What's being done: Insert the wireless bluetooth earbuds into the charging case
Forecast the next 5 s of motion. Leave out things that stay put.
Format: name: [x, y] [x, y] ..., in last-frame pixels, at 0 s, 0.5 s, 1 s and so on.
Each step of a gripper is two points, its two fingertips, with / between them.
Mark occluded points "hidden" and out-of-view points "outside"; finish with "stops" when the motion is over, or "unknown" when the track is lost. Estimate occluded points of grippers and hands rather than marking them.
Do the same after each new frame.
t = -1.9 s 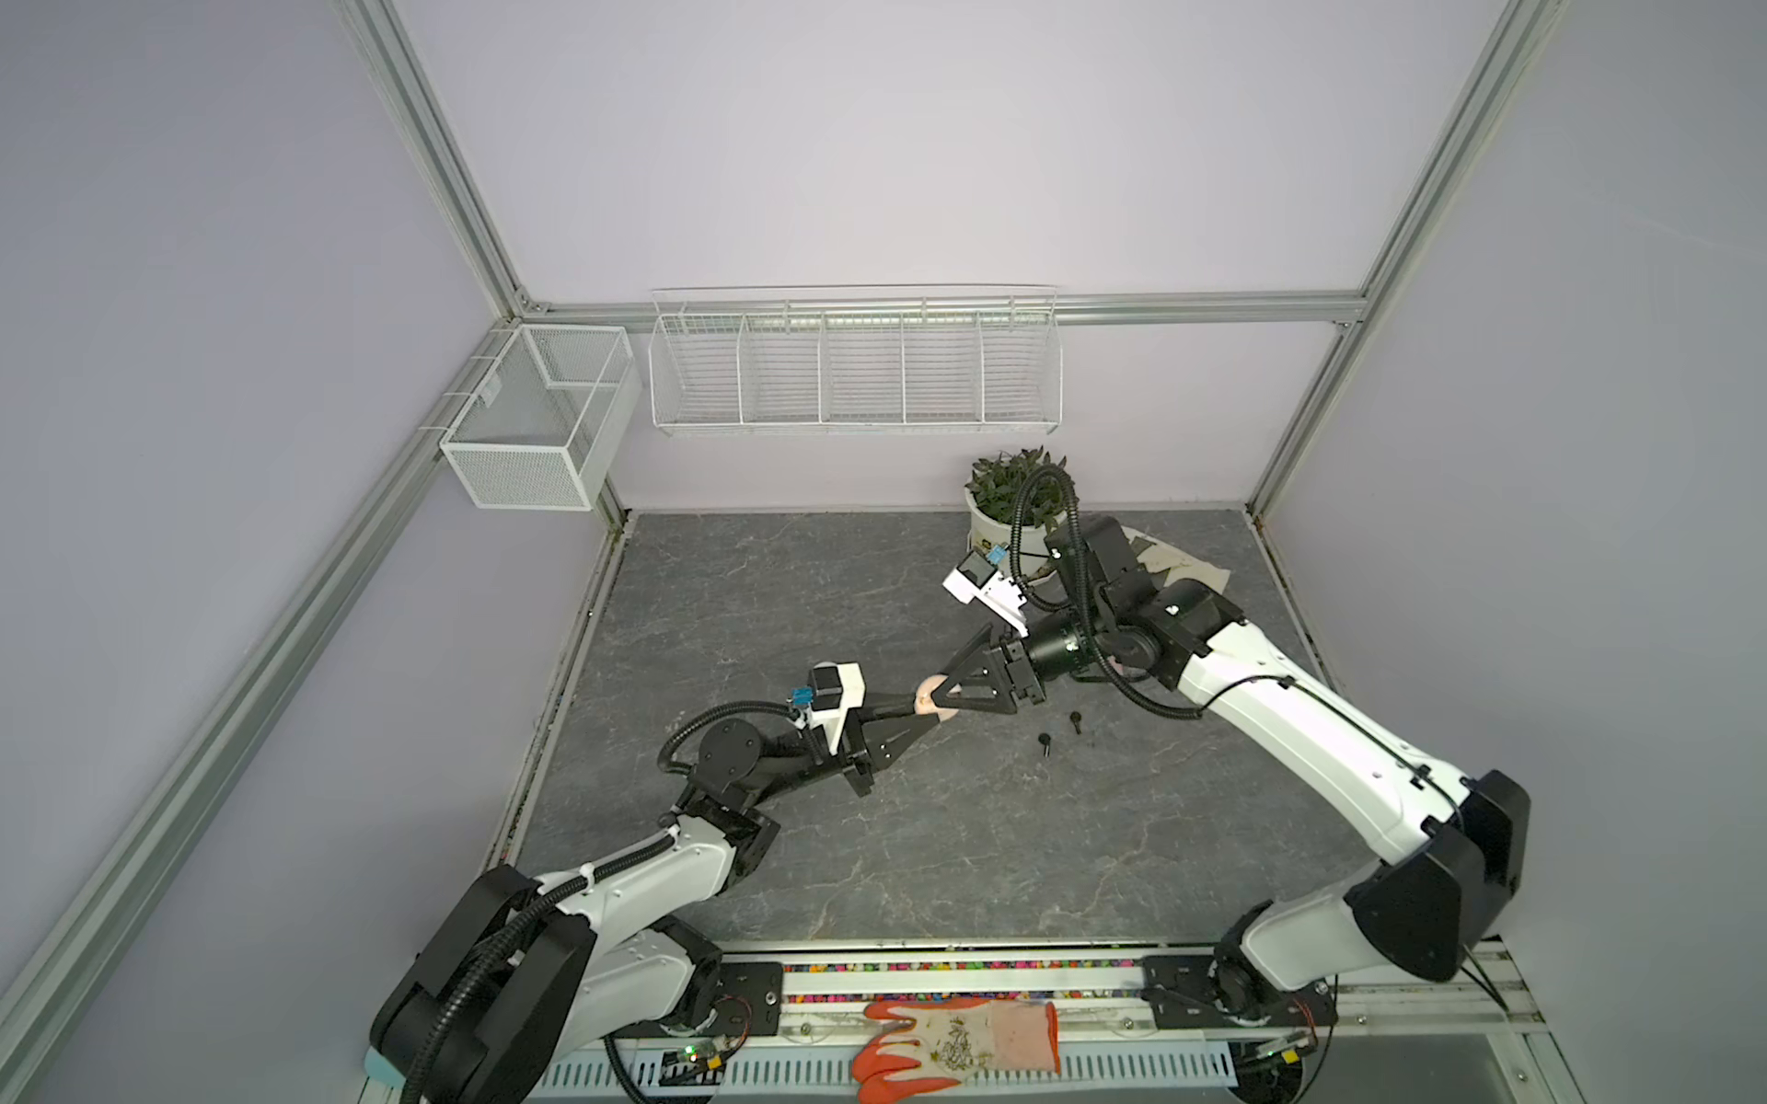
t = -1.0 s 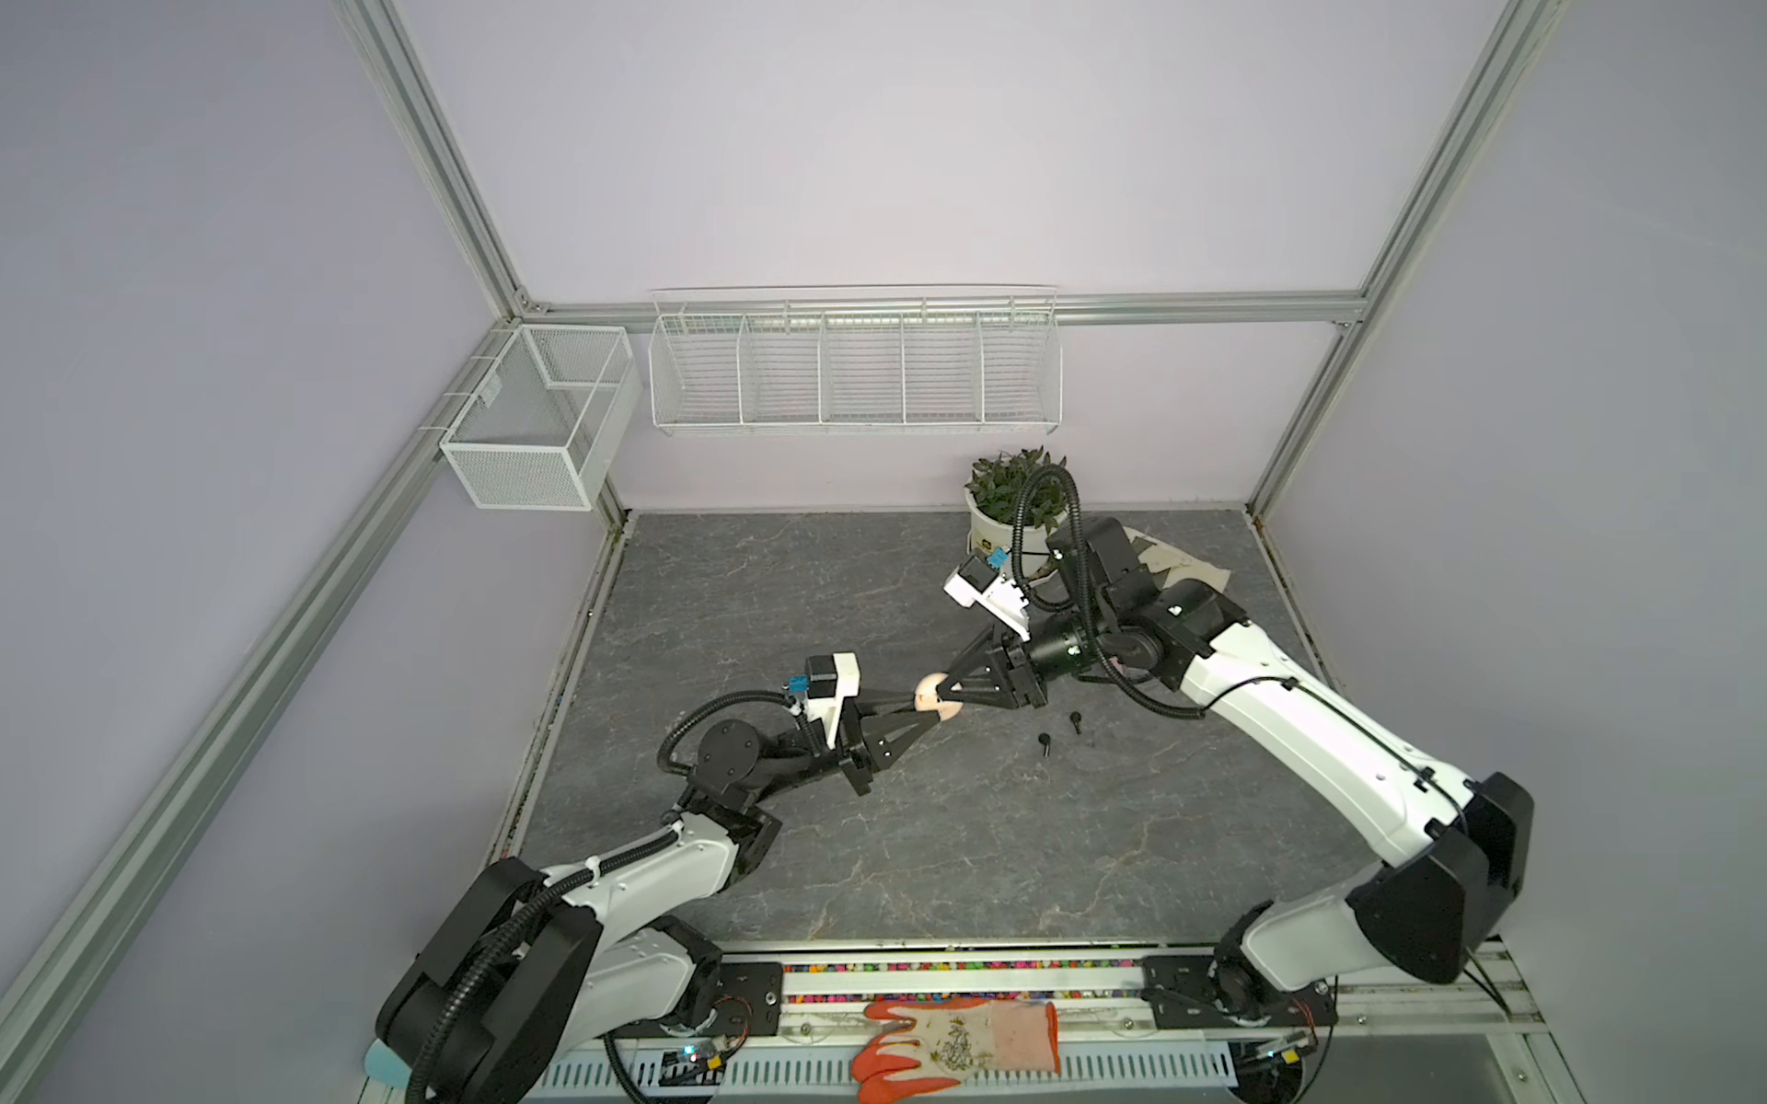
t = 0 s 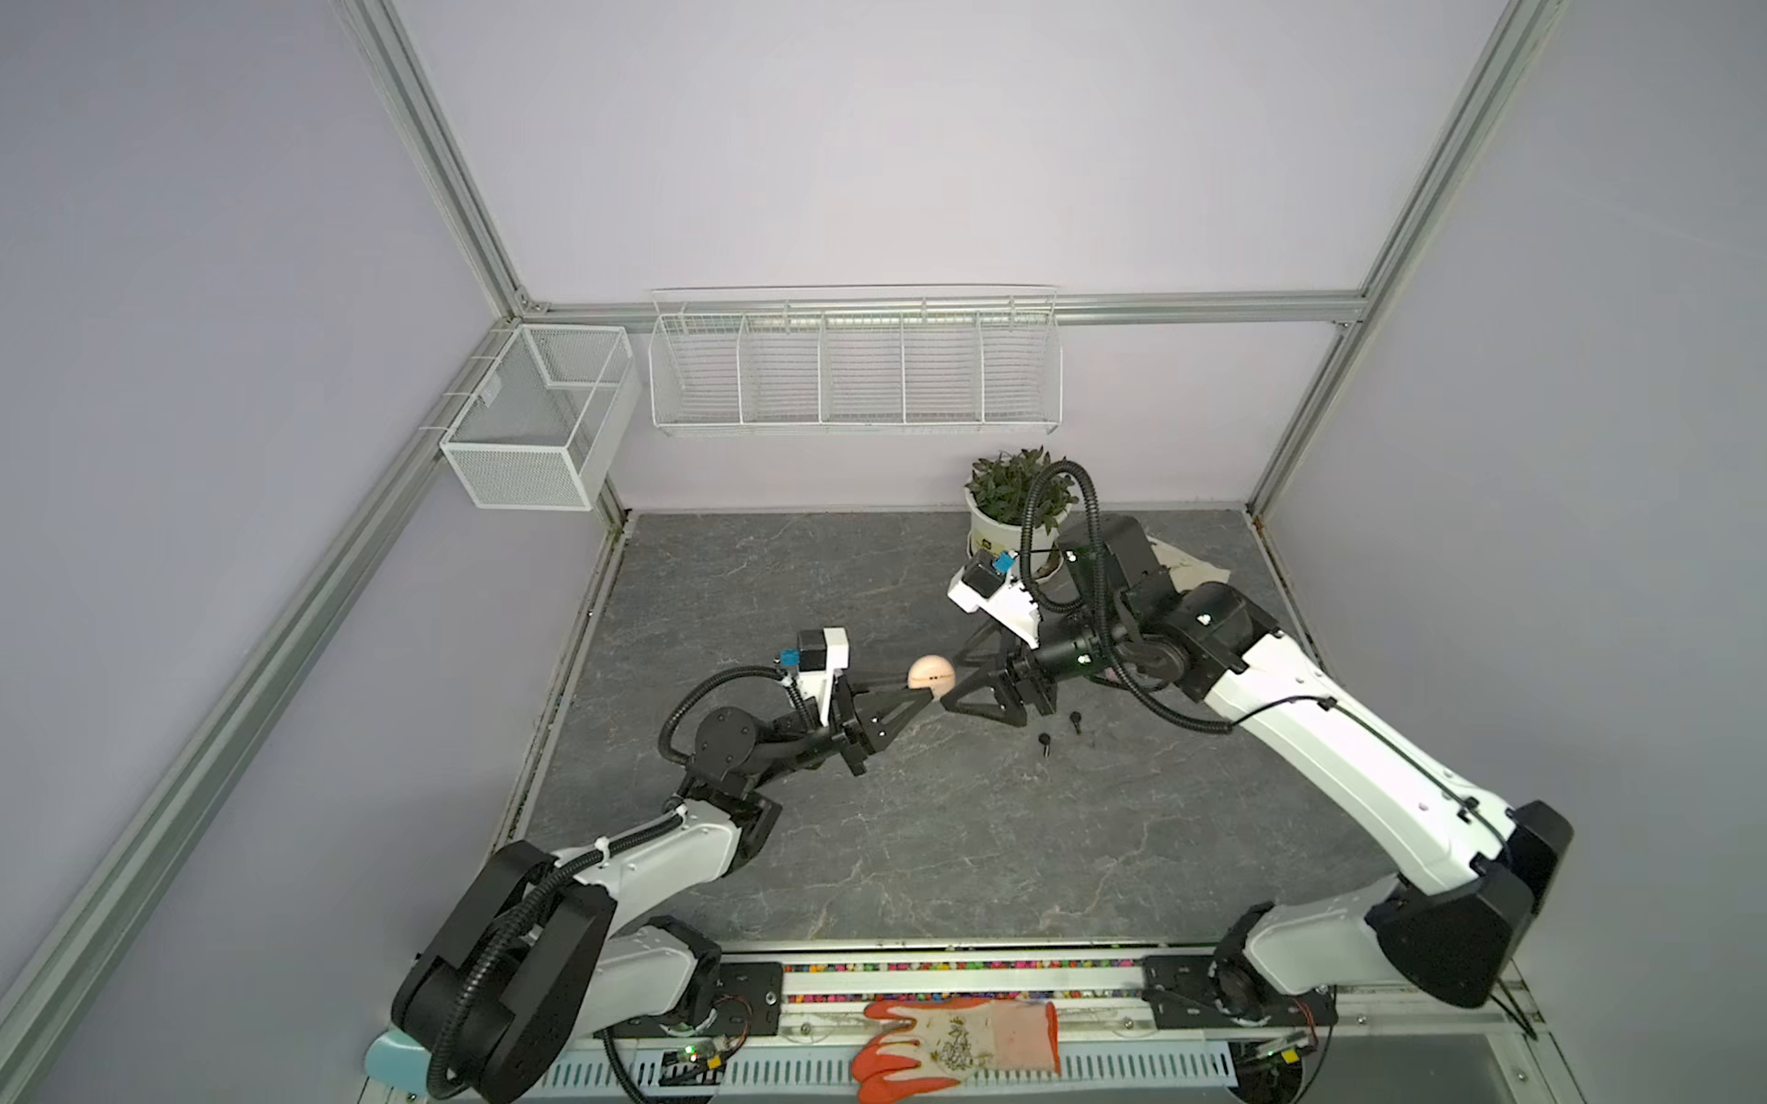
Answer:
pink round charging case: [931, 676] [933, 682] [933, 684] [932, 684] [931, 684] [927, 673] [921, 656] [919, 654] stops
robot's left gripper: [924, 681]/[928, 691] [928, 686]/[932, 698] [928, 687]/[931, 698] [927, 688]/[930, 699] [925, 689]/[928, 700] [918, 669]/[921, 679] [917, 664]/[920, 673] [915, 660]/[918, 669] [913, 659]/[916, 667] stops
robot's right gripper: [944, 703]/[954, 663] [940, 668]/[947, 637] [933, 675]/[936, 662] [934, 673]/[935, 664] [930, 674]/[931, 667] [939, 678]/[945, 655] [926, 658]/[934, 642] [922, 646]/[925, 639] [917, 647]/[920, 637] [920, 682]/[925, 669] [932, 669]/[937, 651]

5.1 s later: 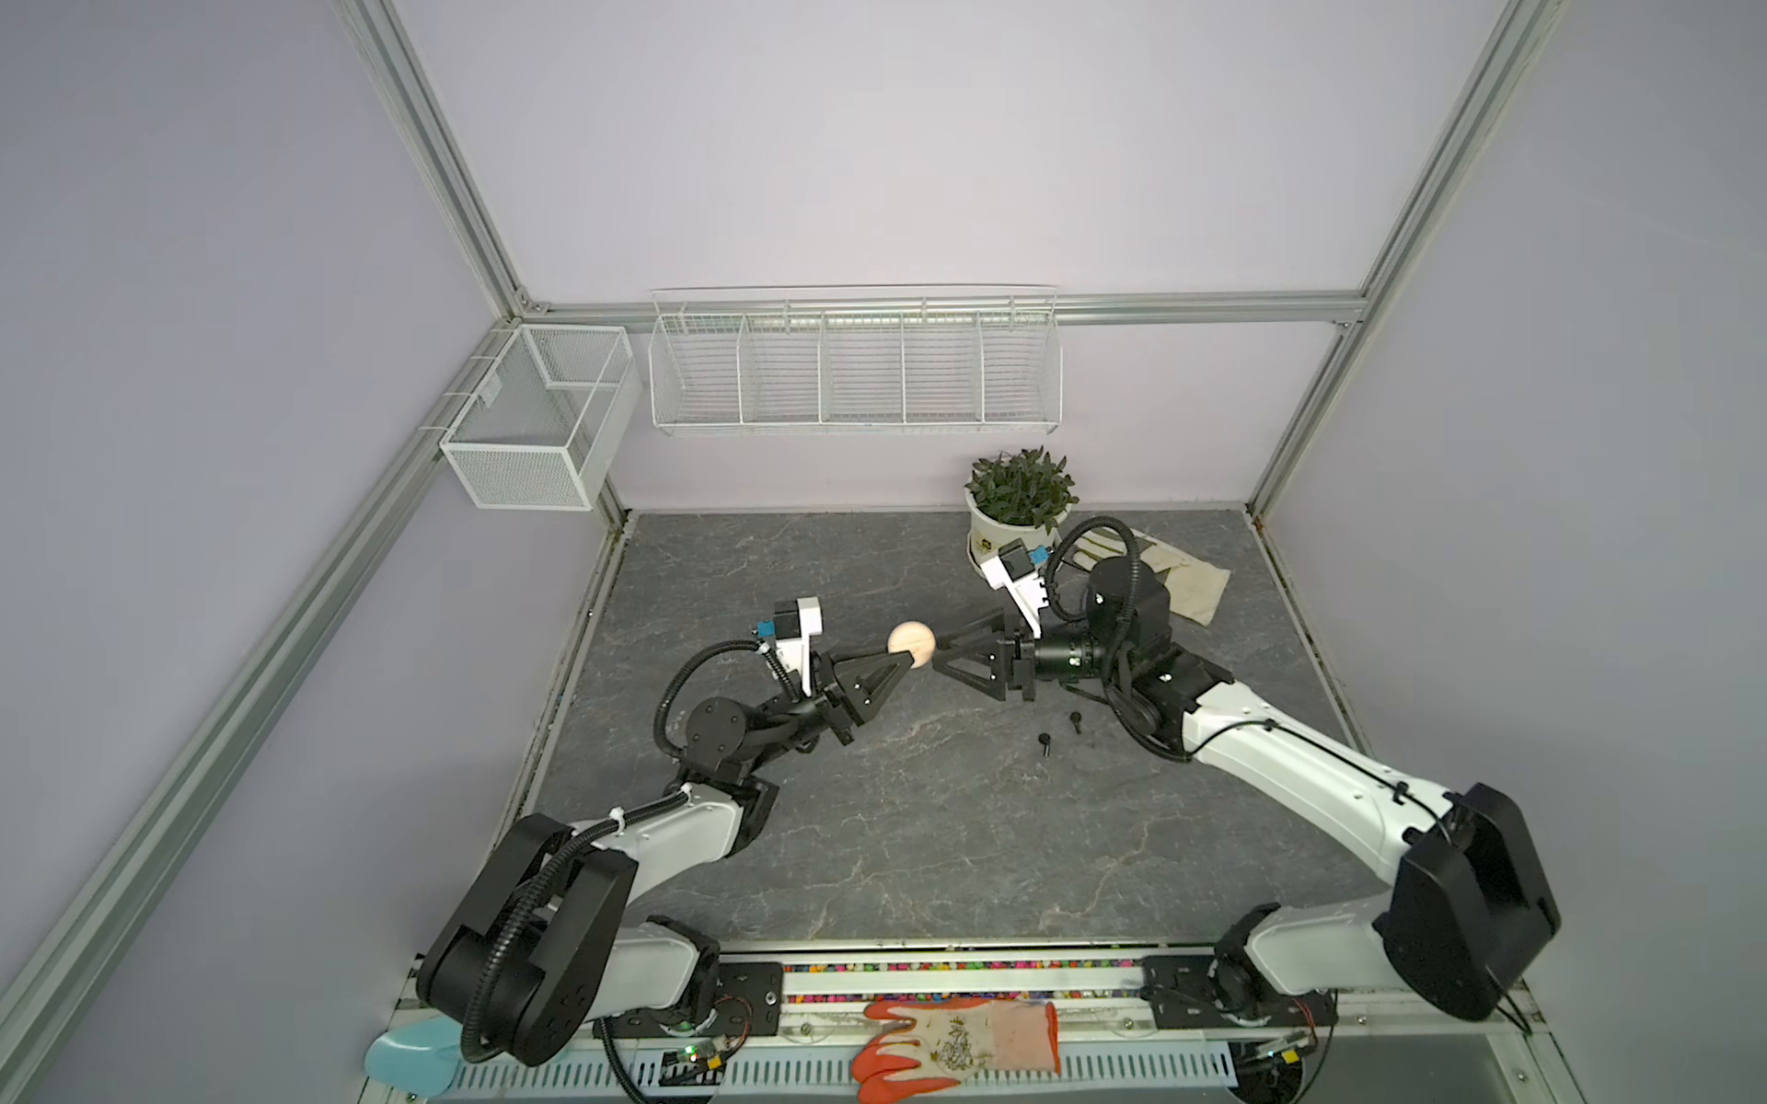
pink round charging case: [911, 643] [909, 643] [904, 643] [886, 682] [875, 662] [873, 677] stops
robot's left gripper: [906, 649]/[909, 656] [905, 649]/[908, 656] [898, 639]/[909, 660] [797, 659]/[854, 650] [787, 679]/[844, 662] [785, 672]/[843, 655] [785, 673]/[843, 656] [785, 673]/[843, 656] [790, 678]/[848, 661] [825, 681]/[879, 668] [845, 681]/[897, 669]
robot's right gripper: [932, 663]/[936, 645] [919, 648]/[919, 638] [916, 645]/[917, 639] [891, 680]/[898, 681] [875, 661]/[885, 662] [874, 675]/[886, 677] [870, 675]/[885, 678] [865, 678]/[885, 682] [882, 670]/[911, 672] [1008, 668]/[1044, 651] [1034, 684]/[1071, 662]

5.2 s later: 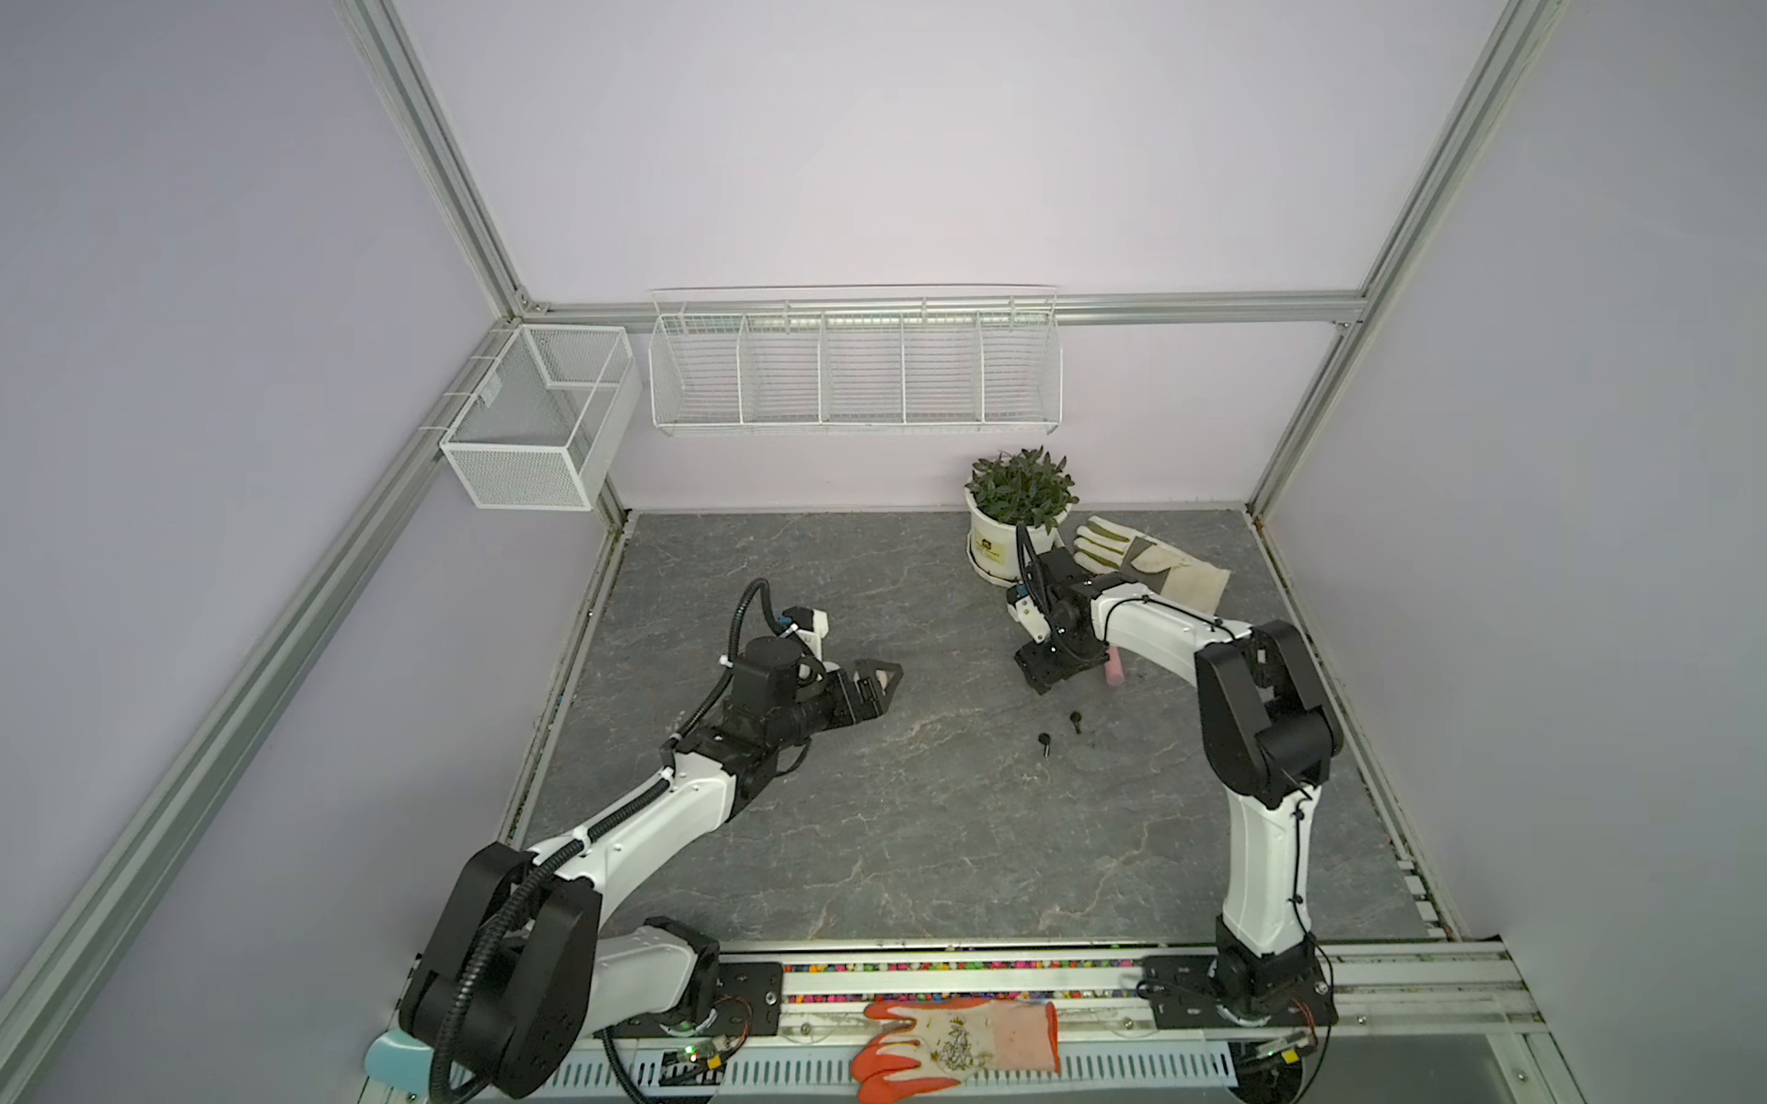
black round charging case: [1044, 665] [1044, 665] [975, 695] [911, 722] [910, 708] [913, 702] [910, 696] [909, 693] [919, 702] [936, 720] [929, 694]
robot's left gripper: [847, 683]/[899, 671] [846, 686]/[898, 674] [827, 682]/[879, 669] [812, 695]/[850, 679] [859, 702]/[882, 693] [880, 702]/[899, 697] [893, 693]/[903, 690] [893, 690]/[900, 689] [916, 711]/[923, 713] [926, 733]/[930, 742] [918, 695]/[924, 703]
robot's right gripper: [1032, 682]/[1065, 662] [1032, 676]/[1056, 662] [962, 689]/[983, 667] [902, 736]/[915, 705] [902, 720]/[911, 684] [899, 709]/[908, 673] [894, 704]/[905, 668] [893, 706]/[905, 668] [968, 688]/[976, 654] [974, 730]/[973, 706] [963, 704]/[962, 679]

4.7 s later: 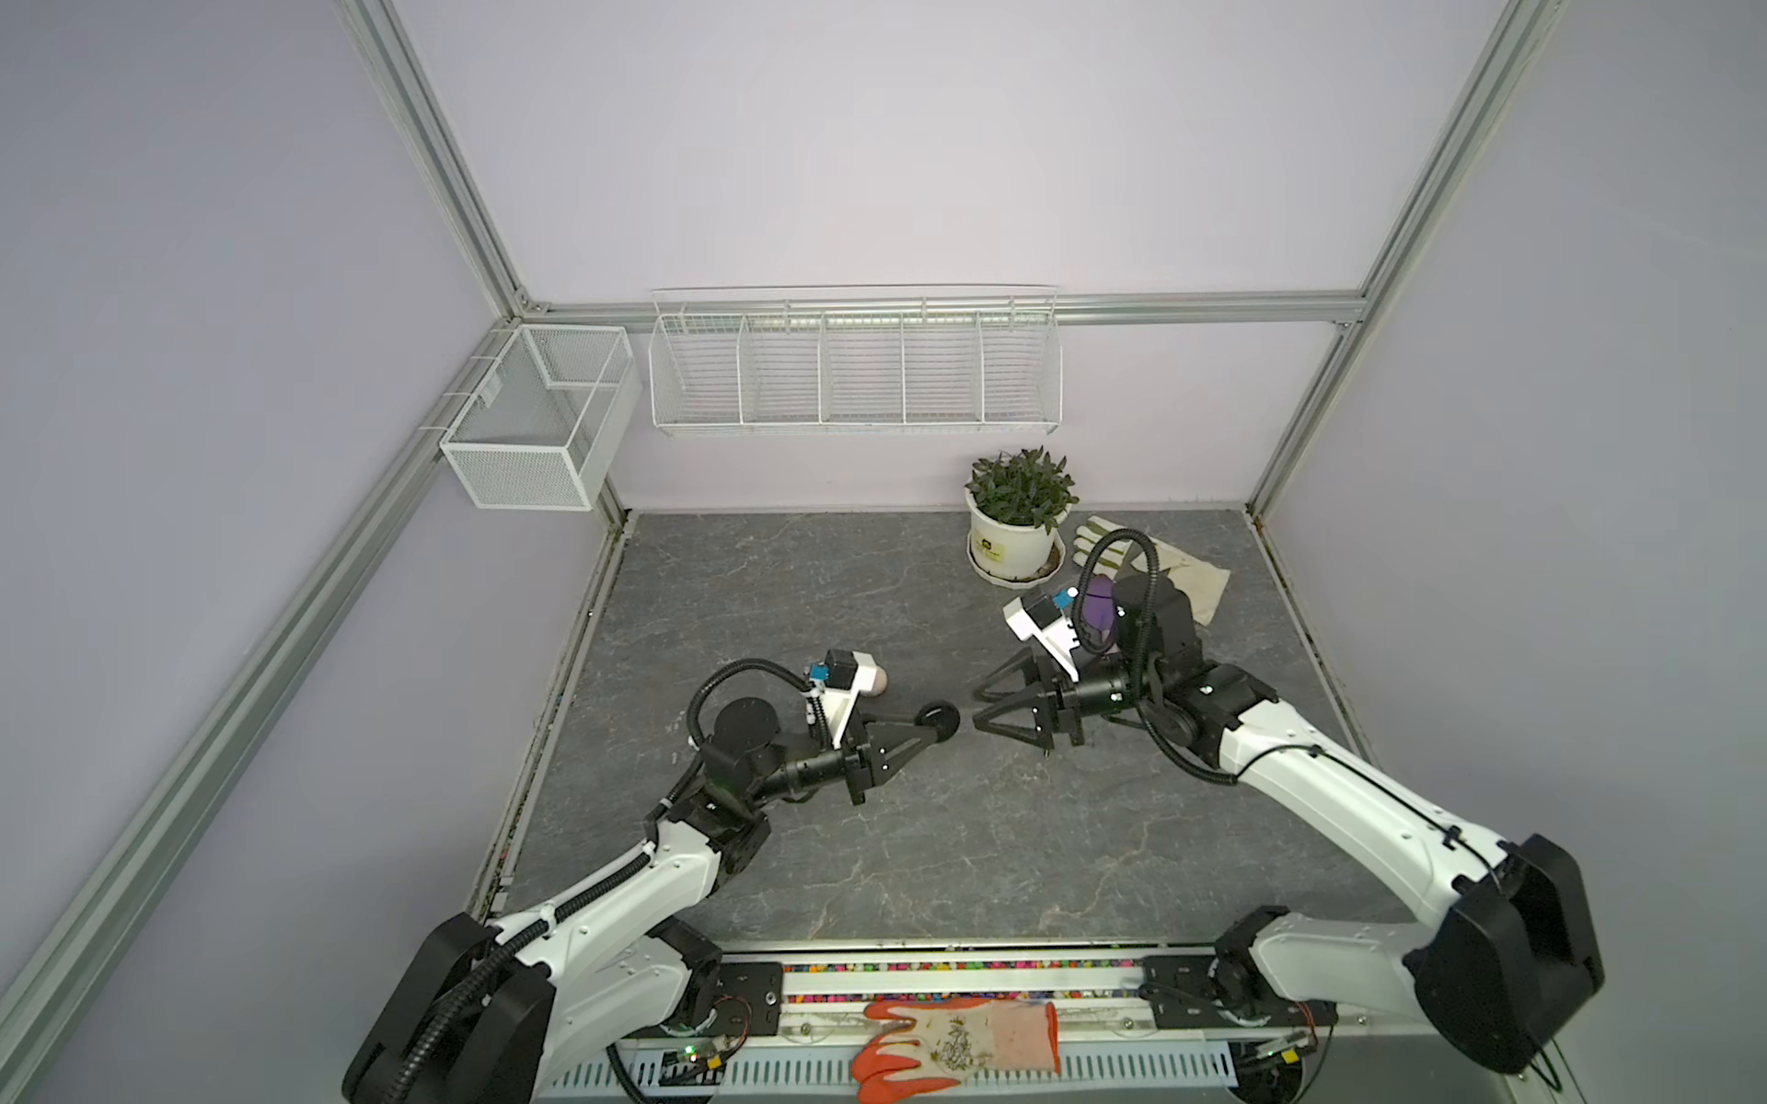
black round charging case: [936, 720] [925, 676] [923, 670] [919, 668] [925, 682] [928, 679] [922, 682] [926, 684] [931, 696] stops
robot's left gripper: [928, 722]/[933, 732] [919, 684]/[923, 691] [918, 676]/[922, 684] [919, 679]/[927, 695] [912, 682]/[922, 701] [920, 688]/[927, 701] [918, 682]/[928, 699] [920, 684]/[925, 695] [922, 697]/[929, 707] [926, 705]/[932, 716] [926, 710]/[932, 722]
robot's right gripper: [973, 723]/[971, 697] [949, 682]/[947, 658] [928, 671]/[924, 658] [920, 671]/[919, 663] [927, 686]/[925, 677] [927, 684]/[925, 675] [925, 686]/[923, 678] [926, 688]/[921, 670] [961, 705]/[966, 642] [958, 713]/[963, 650] [948, 721]/[949, 657]

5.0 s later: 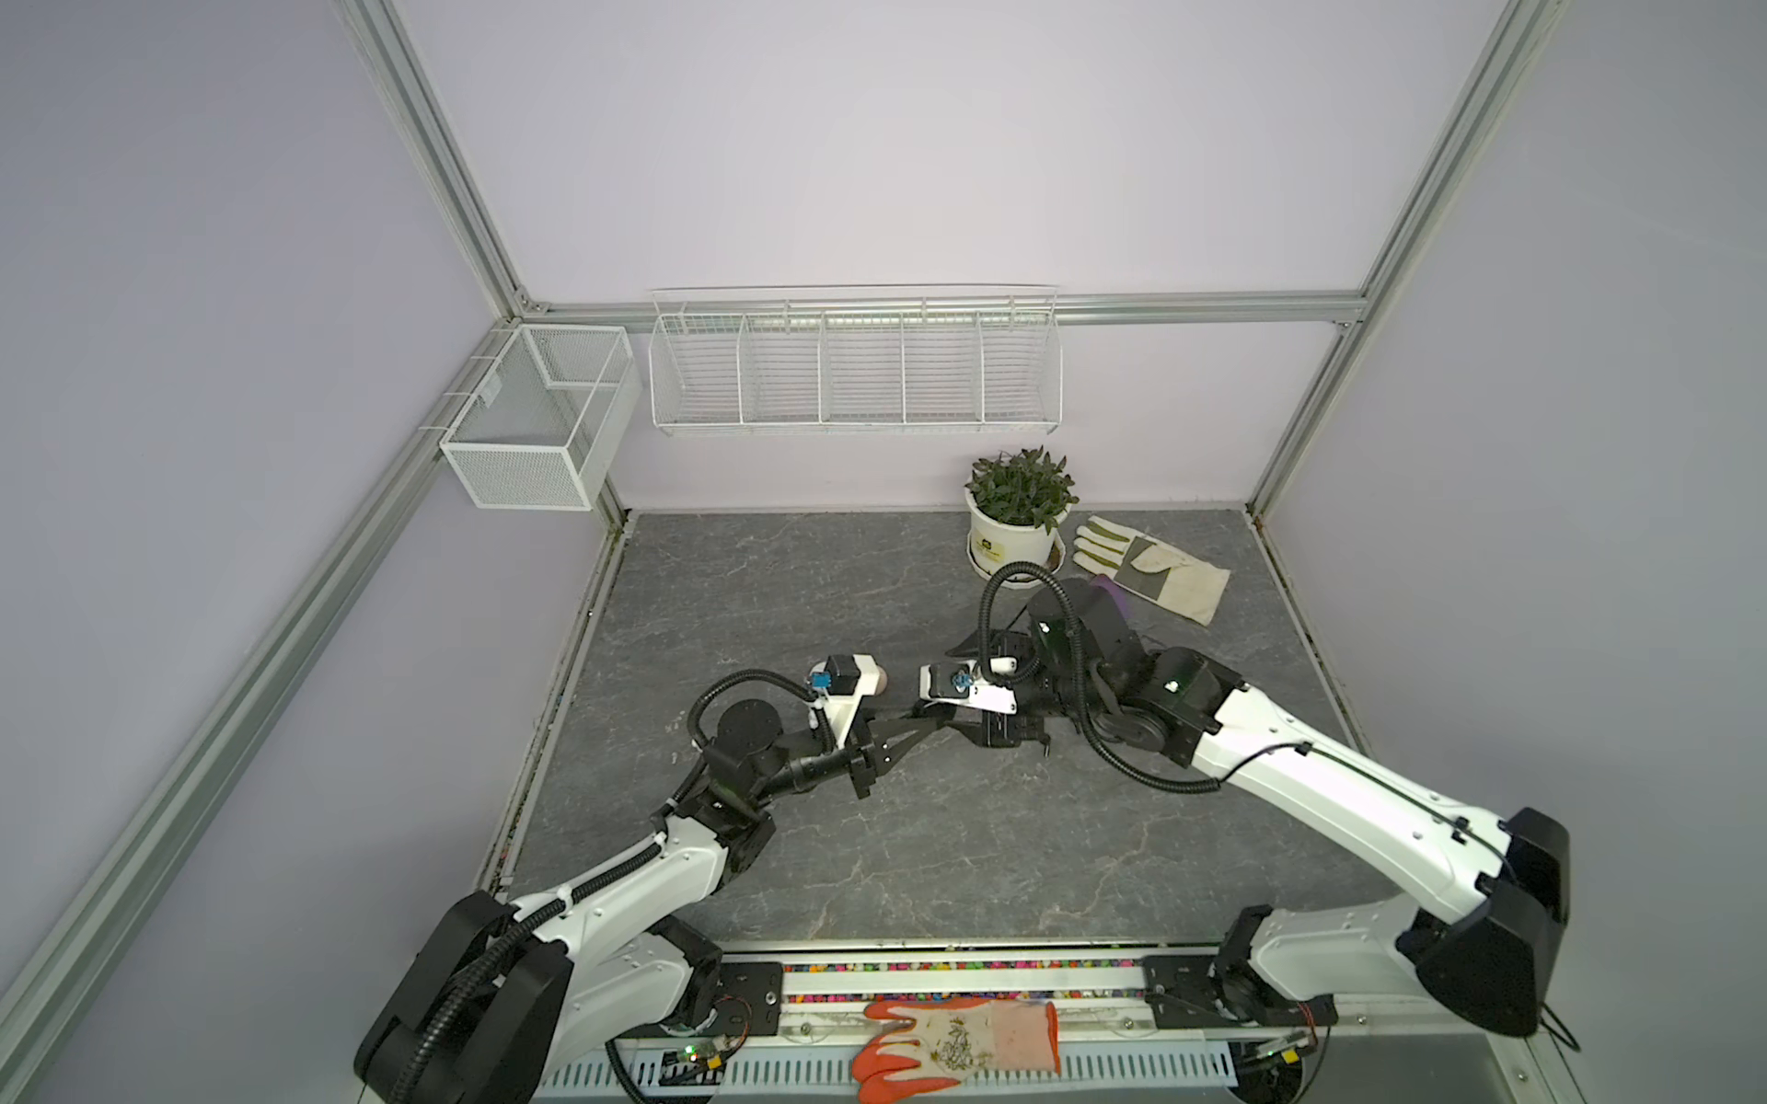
robot's right gripper: [948, 721]/[949, 657] [939, 715]/[942, 653] [937, 701]/[943, 641] [929, 698]/[935, 638] [983, 670]/[1017, 638] [1024, 738]/[1054, 733] [1031, 733]/[1057, 730] [1035, 740]/[1053, 738] [1037, 740]/[1050, 738] [1033, 741]/[1044, 739] [1026, 736]/[1036, 734]

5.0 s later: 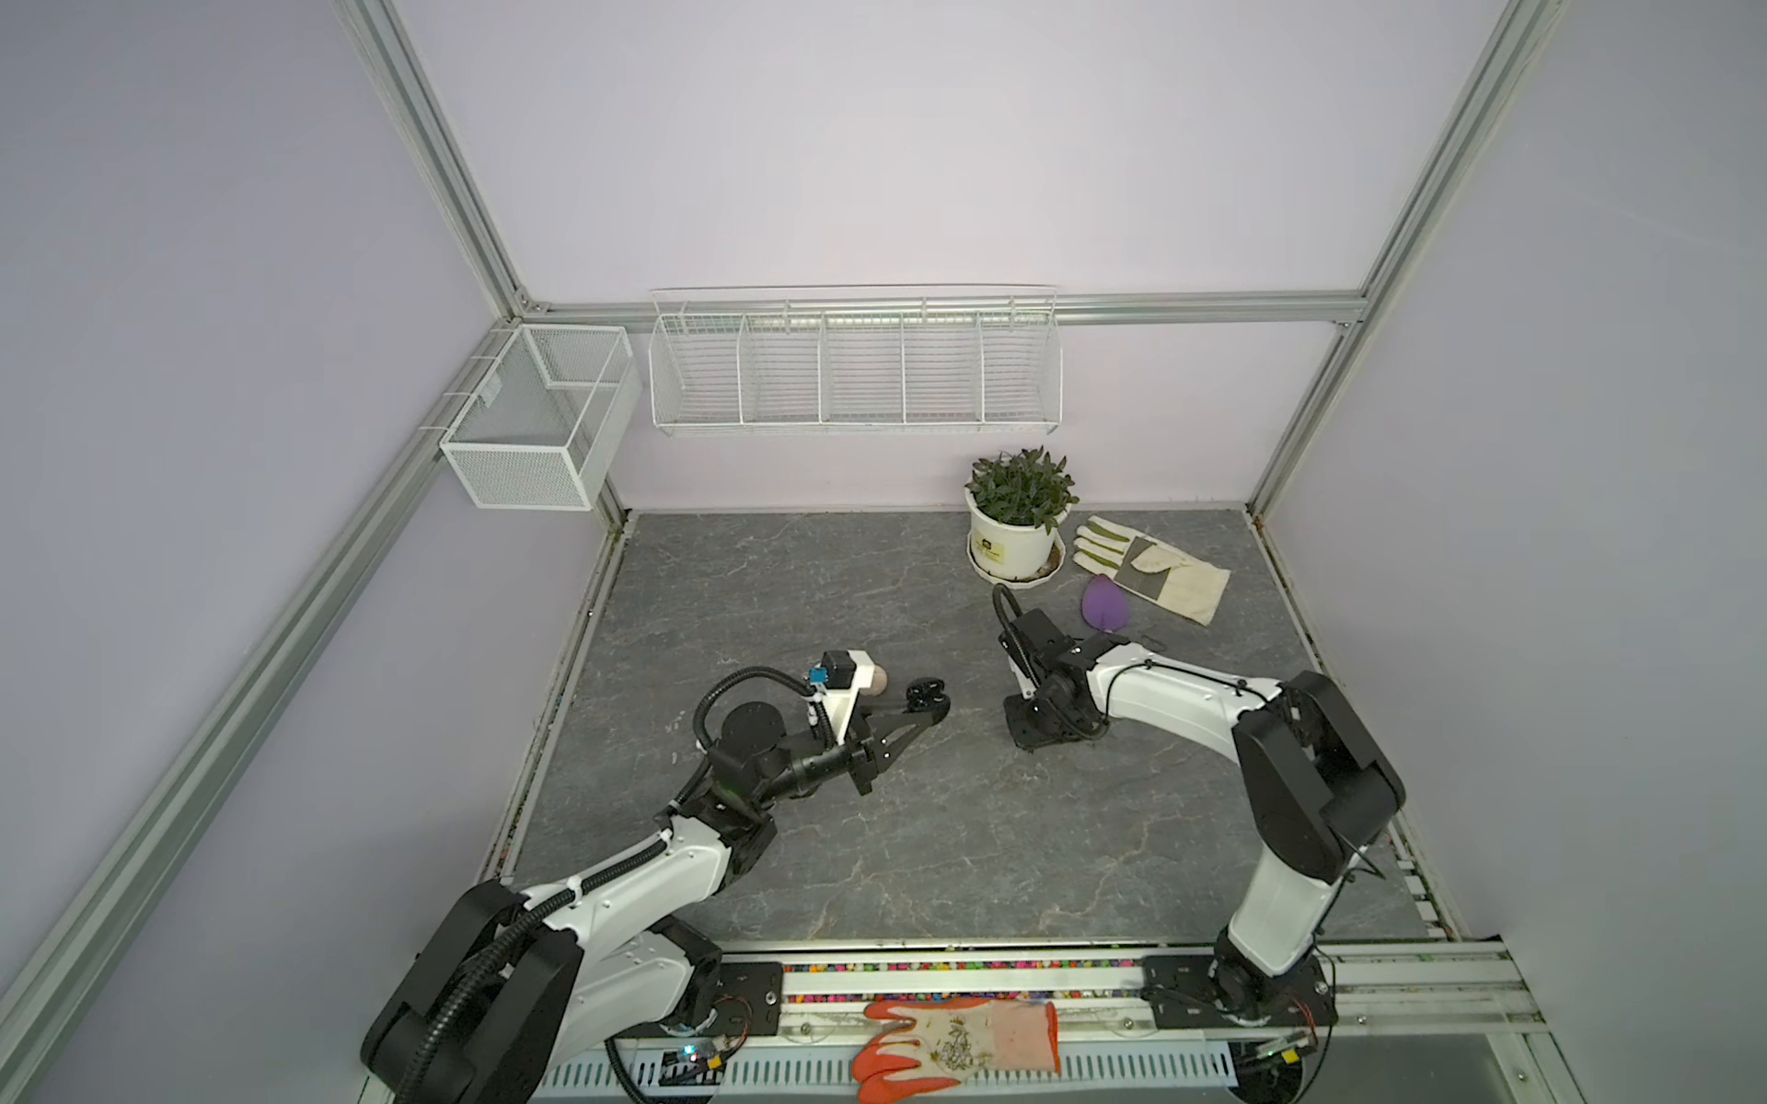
black earbud: hidden hidden [983, 676] hidden hidden hidden hidden hidden [948, 697] stops
robot's right gripper: [1026, 736]/[1036, 734] [1022, 680]/[1032, 676] [981, 659]/[990, 653] [947, 677]/[953, 669] [938, 684]/[943, 677] [938, 687]/[943, 681] [932, 698]/[938, 689] [921, 706]/[943, 671] [1049, 660]/[1074, 651] [1064, 717]/[1088, 713] [1068, 721]/[1088, 717]

